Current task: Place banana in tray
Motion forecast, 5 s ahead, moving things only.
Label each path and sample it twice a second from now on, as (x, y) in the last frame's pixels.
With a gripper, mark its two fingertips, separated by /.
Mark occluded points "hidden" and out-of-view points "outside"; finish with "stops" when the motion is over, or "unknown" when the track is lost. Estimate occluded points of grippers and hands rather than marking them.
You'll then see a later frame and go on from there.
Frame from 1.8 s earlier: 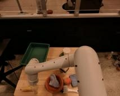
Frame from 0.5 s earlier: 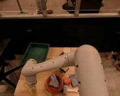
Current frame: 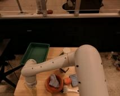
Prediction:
robot's right gripper: outside/(28, 87) outside/(28, 84) outside/(30, 83) outside/(29, 81) (28, 95)/(29, 81) (28, 95)/(30, 81) (29, 91)/(29, 85) (29, 88)/(30, 87) (31, 88)/(31, 87) (32, 87)/(32, 86) (34, 85)/(33, 85)

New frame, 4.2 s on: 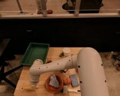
yellow banana: (30, 88) (30, 87) (31, 87) (31, 87) (32, 87) (32, 87) (33, 87) (33, 87) stops
robot's right gripper: (31, 87)/(31, 86) (32, 86)/(32, 85) (34, 85)/(34, 84) (35, 84)/(35, 83) (35, 87)/(34, 82) (35, 91)/(33, 78) (33, 89)/(31, 78) (32, 85)/(31, 77) (32, 87)/(31, 76) (32, 87)/(31, 76) (32, 88)/(30, 75)

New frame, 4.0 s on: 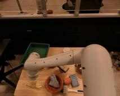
robot's right gripper: (32, 87)/(31, 76) (32, 87)/(31, 76) (32, 88)/(30, 75) (33, 89)/(31, 76) (34, 90)/(32, 77) (34, 91)/(32, 78) (35, 92)/(33, 79) (35, 93)/(33, 80) (36, 94)/(34, 81) (37, 95)/(34, 82) (36, 95)/(34, 82)

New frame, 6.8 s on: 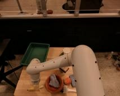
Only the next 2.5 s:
yellow banana: (35, 88) (35, 86) (34, 83) (35, 79) (38, 75) (40, 72)
robot's right gripper: (35, 88)/(35, 87) (35, 85)/(35, 84) (35, 83)/(35, 82) (36, 79)/(36, 79) (38, 75)/(38, 74) (41, 72)/(41, 71)

